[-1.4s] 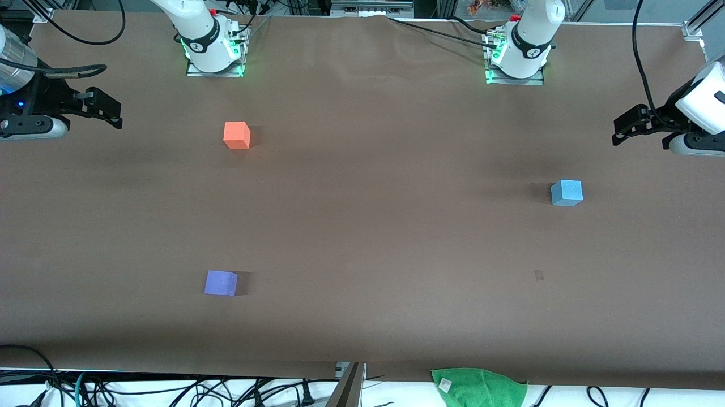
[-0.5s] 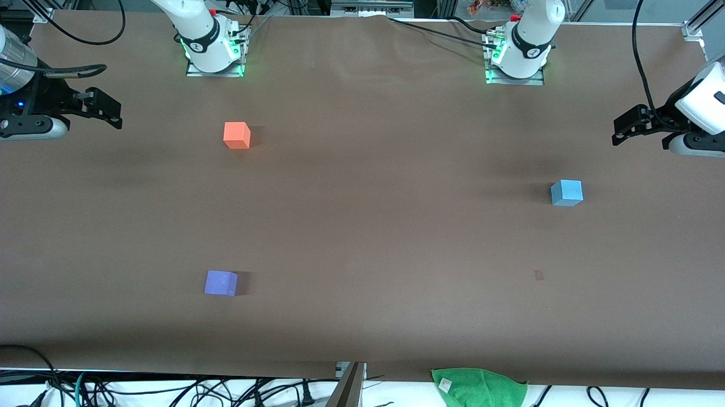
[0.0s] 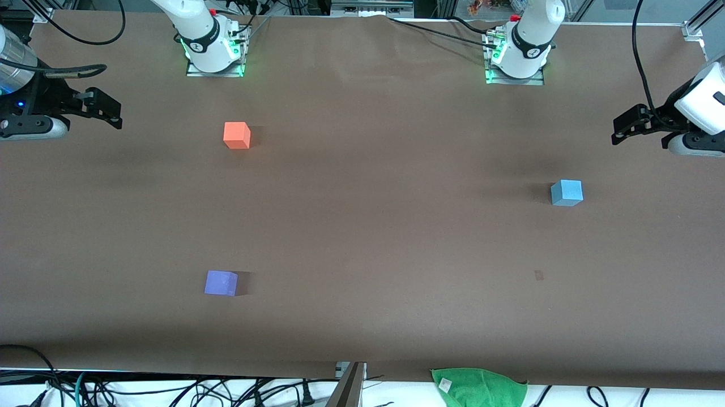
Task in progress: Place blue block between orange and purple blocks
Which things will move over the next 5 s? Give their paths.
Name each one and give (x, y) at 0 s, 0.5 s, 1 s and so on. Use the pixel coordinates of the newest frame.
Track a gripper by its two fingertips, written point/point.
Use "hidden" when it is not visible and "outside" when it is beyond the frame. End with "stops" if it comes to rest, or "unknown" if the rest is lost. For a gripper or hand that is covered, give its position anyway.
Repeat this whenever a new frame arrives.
robot's left gripper: (615, 140)/(660, 143) (614, 137)/(659, 140) (610, 140)/(654, 143) (611, 145)/(655, 148) (610, 148)/(654, 151) (597, 165)/(638, 167) (562, 185)/(595, 188) (563, 196)/(594, 198) (554, 193)/(583, 195) (554, 194)/(573, 195) (558, 196)/(577, 198)

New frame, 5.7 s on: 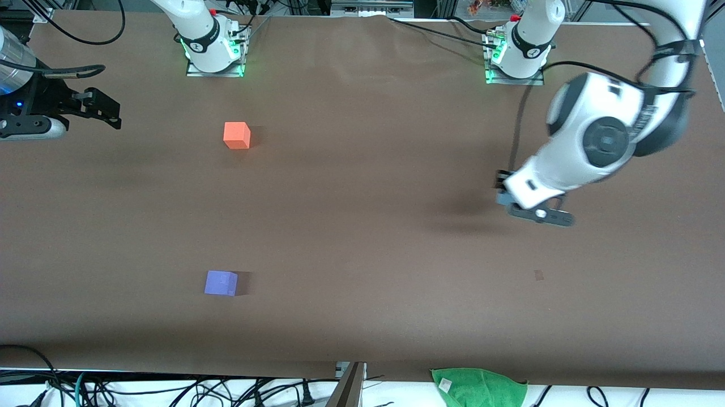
light blue block: (512, 191) hidden hidden hidden (385, 194) stops
robot's left gripper: (501, 189)/(523, 193) (409, 186)/(429, 188) (377, 193)/(395, 194) (373, 192)/(396, 194) (380, 191)/(411, 192) (459, 177)/(498, 178) (553, 165)/(598, 171) (615, 172)/(664, 174) (618, 143)/(665, 143) (609, 141)/(655, 142) (608, 141)/(655, 142)
robot's right gripper: (70, 126)/(117, 125) (69, 126)/(117, 125) (69, 126)/(117, 125) (69, 126)/(117, 125) (70, 127)/(117, 126) (74, 137)/(122, 134) (111, 158)/(153, 153) (203, 167)/(242, 165) (299, 172)/(333, 177) (344, 175)/(375, 182) (362, 178)/(392, 186)

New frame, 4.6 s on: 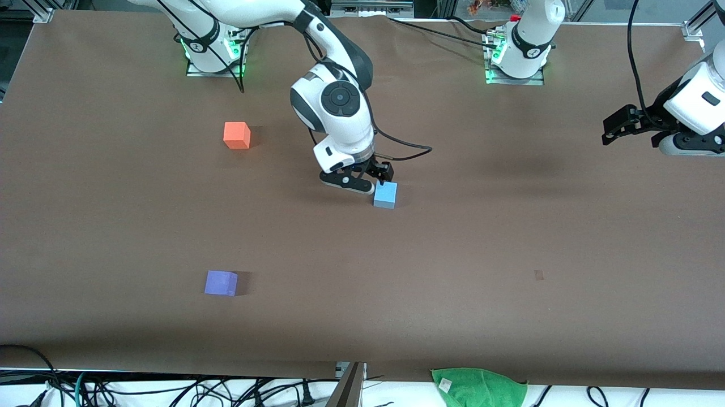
light blue block: (385, 194) (385, 194) (385, 194) (385, 194) (385, 195) (385, 198) (373, 208) (320, 215) (268, 222) (234, 225) (223, 220)
robot's right gripper: (350, 175)/(381, 183) (367, 179)/(396, 187) (369, 185)/(397, 191) (372, 186)/(401, 192) (372, 187)/(399, 192) (377, 191)/(395, 194) (370, 203)/(388, 207) (318, 206)/(339, 208) (259, 217)/(280, 216) (209, 222)/(229, 222) (213, 215)/(231, 216)

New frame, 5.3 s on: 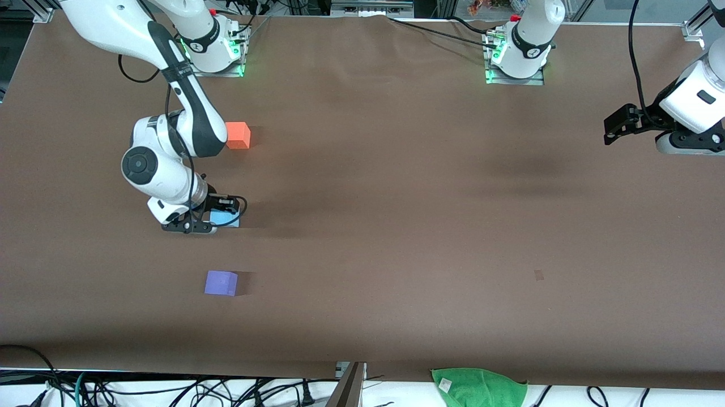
robot's right gripper: (215, 210)/(232, 211) (217, 207)/(234, 208) (219, 204)/(236, 204) (220, 201)/(237, 202) (212, 202)/(241, 203) (204, 205)/(235, 205) (173, 204)/(209, 201) (117, 197)/(158, 192) (98, 168)/(142, 164) (88, 138)/(135, 132) (77, 125)/(124, 120)

